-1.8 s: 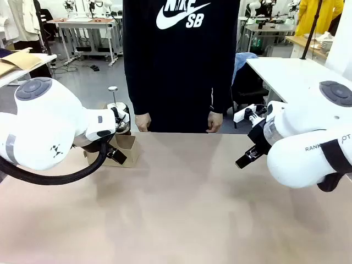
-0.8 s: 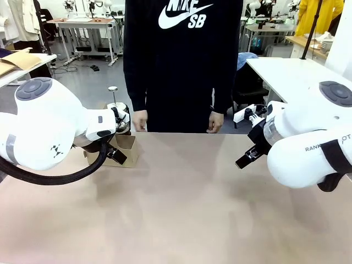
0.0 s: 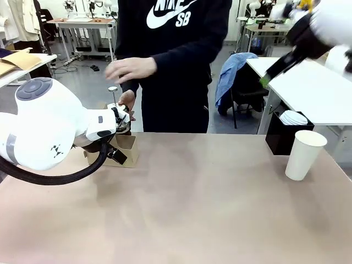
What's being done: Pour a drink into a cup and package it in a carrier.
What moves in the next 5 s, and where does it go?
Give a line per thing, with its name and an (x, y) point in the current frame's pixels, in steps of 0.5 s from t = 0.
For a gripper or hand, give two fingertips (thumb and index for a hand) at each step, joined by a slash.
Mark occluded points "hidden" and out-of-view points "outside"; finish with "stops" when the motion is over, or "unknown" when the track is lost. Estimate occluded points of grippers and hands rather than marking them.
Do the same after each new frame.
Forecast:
glass French press: (119, 120) (119, 120) (119, 120) (119, 120) (119, 120) (119, 120) (119, 120) (119, 120) (118, 106) (114, 83) (108, 61)
white paper cup: (304, 155) (304, 155) (304, 155) (304, 155) (304, 155) (304, 155) (304, 155) (302, 155) (300, 155) (297, 154) (296, 154)
hand on the right: (116, 82)/(106, 75) (99, 96)/(87, 98) (99, 95)/(84, 95) (103, 99)/(85, 101) (107, 103)/(87, 105) (107, 104)/(86, 107) (110, 107)/(90, 109) (112, 108)/(92, 109) (114, 89)/(97, 89) (115, 61)/(101, 58) (109, 36)/(95, 31)
robot's right gripper: (283, 72)/(265, 81) (351, 57)/(348, 63) outside outside outside (333, 152)/(335, 166) (321, 150)/(320, 162) (314, 152)/(312, 163) (301, 153)/(299, 163) (301, 153)/(298, 163) (290, 151)/(287, 160)

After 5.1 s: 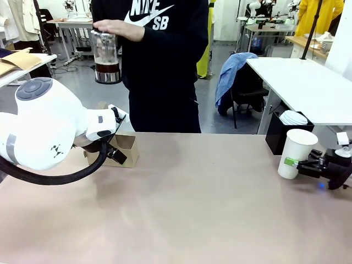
glass French press: (106, 57) (114, 60) (122, 63) (146, 66) (163, 69) (178, 78) (192, 86) (197, 90) (199, 91) (201, 90) (202, 89)
white paper cup: (295, 153) (295, 152) (295, 150) (285, 129) (236, 113) (220, 120) stops
hand on the left: outside outside outside (137, 47)/(135, 58) (155, 48)/(152, 59) (172, 54)/(168, 67) (191, 66)/(185, 73) (203, 72)/(196, 76) (209, 74)/(203, 77) (212, 74)/(207, 77) (215, 72)/(210, 76)
hand on the right: (108, 31)/(94, 25) (116, 34)/(103, 29) (124, 37)/(111, 32) (153, 41)/(143, 36) (177, 43)/(164, 40) (188, 53)/(179, 47) (199, 56)/(208, 65) (207, 59)/(221, 75) (210, 61)/(225, 79) (212, 63)/(227, 82) (214, 64)/(228, 83)
robot's right gripper: (287, 151)/(285, 160) (284, 151)/(282, 159) (286, 148)/(284, 156) (275, 128)/(271, 136) (229, 115)/(223, 121) (215, 121)/(210, 126) stops

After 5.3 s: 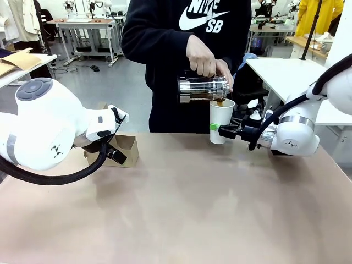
glass French press: (203, 89) (201, 93) (187, 97) (155, 106) (117, 118) (110, 121) stops
hand on the left: (217, 71)/(212, 76) (208, 74)/(202, 80) (184, 77)/(180, 86) (147, 87)/(147, 98) (115, 101)/(119, 110) (114, 110)/(119, 121) (127, 121)/(129, 131) (147, 127)/(144, 135) (171, 125)/(172, 139) (195, 123)/(201, 144) (207, 120)/(212, 144)
hand on the right: (215, 65)/(229, 84) (210, 65)/(222, 79) (193, 71)/(193, 74) (161, 86)/(149, 81) (128, 102)/(112, 97) (155, 108)/(147, 108) (231, 108)/(237, 111) (276, 97)/(292, 93) (251, 94)/(261, 96) (227, 92)/(231, 98) (215, 94)/(218, 103)

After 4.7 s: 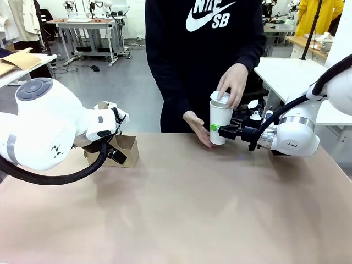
glass French press: (110, 121) (110, 121) (110, 121) (110, 121) (110, 121) (110, 121) (110, 121) (134, 111) (195, 95) (230, 77) (260, 61)
white paper cup: (221, 121) (221, 121) (221, 122) (222, 123) (222, 122) (222, 122) (222, 122) (222, 122) (226, 106) (240, 61) (251, 24)
white plastic lid: (223, 98) (223, 101) (224, 104) (225, 105) (225, 104) (225, 104) (225, 104) (225, 104) (227, 98) hidden hidden
hand on the left: (204, 123)/(212, 146) (208, 118)/(213, 144) (212, 114)/(214, 142) (200, 118)/(202, 143) (152, 127)/(147, 133) (122, 119)/(126, 129) (111, 106)/(117, 113) (132, 90)/(137, 96) (188, 80)/(187, 90) (223, 65)/(223, 74) (251, 52)/(254, 59)
hand on the right: (217, 91)/(218, 99) (214, 96)/(218, 105) (211, 101)/(217, 110) (216, 103)/(222, 110) (234, 116)/(236, 122) outside outside outside outside outside outside
robot's right gripper: (216, 122)/(210, 127) (216, 122)/(210, 127) (216, 122)/(210, 127) (216, 122)/(211, 127) (216, 122)/(210, 127) (216, 122)/(210, 127) (216, 122)/(210, 127) (216, 122)/(210, 127) (220, 106)/(214, 112) (237, 59)/(233, 66) (239, 25)/(236, 29)

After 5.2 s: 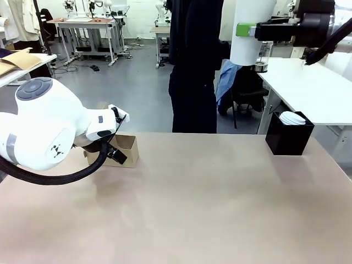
glass French press: (262, 56) (277, 56) (300, 61) (311, 67) stops
hand on the left: (254, 48)/(256, 55) (272, 50)/(272, 57) (296, 54)/(295, 62) (307, 61)/(304, 70) (310, 65)/(306, 73) (284, 76)/(281, 82) (249, 100)/(243, 103) (252, 97)/(245, 100) (250, 97)/(243, 100) stops
robot's left gripper: (126, 164)/(108, 152) (126, 164)/(108, 152) (126, 164)/(108, 152) (124, 149)/(104, 138) (117, 111)/(92, 104) (119, 101)/(93, 99) (123, 113)/(98, 112) (120, 116)/(102, 115) (114, 115)/(109, 115) (109, 117)/(109, 117) (110, 113)/(110, 113)

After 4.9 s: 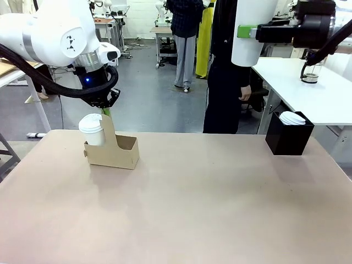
white paper cup: (252, 21) (252, 21) (252, 21) (252, 21) (252, 21) (252, 21) (251, 40) (244, 79) (237, 99) (230, 104) (210, 126)
white plastic lid: hidden hidden hidden hidden hidden hidden (257, 5) (248, 48) (240, 74) (235, 79) (216, 103)
brown cardboard cup carrier: (112, 146) (127, 135) (162, 158) (176, 177) (179, 180) stops
white paper cup with lid: (95, 137) (108, 127) (144, 149) (158, 168) (162, 171) stops
hand on the left: (247, 97)/(240, 100) (251, 97)/(244, 100) (252, 97)/(246, 100) (250, 97)/(243, 100) (246, 96)/(240, 99) (241, 95)/(234, 97) (220, 93)/(214, 95) (199, 94)/(195, 97) (177, 96)/(174, 100) (166, 97)/(163, 101) (171, 104)/(169, 110)
hand on the right: outside outside outside outside outside outside outside outside (219, 90)/(221, 95) (215, 96)/(217, 102) outside
robot's left gripper: (110, 115)/(109, 115) (124, 103)/(123, 103) (165, 124)/(164, 124) (182, 147)/(181, 147) (186, 148)/(185, 148) (193, 146)/(177, 146) (193, 125)/(172, 126) (145, 114)/(115, 108) (120, 125)/(93, 114) (110, 134)/(87, 122) (70, 133)/(58, 117)
robot's right gripper: (240, 27)/(238, 31) (240, 27)/(238, 31) (240, 28)/(237, 32) (240, 28)/(238, 32) (240, 28)/(238, 32) (240, 28)/(238, 32) (236, 43)/(238, 47) (228, 88)/(234, 98) (226, 99)/(231, 110) (217, 105)/(224, 117) (194, 125)/(205, 140)

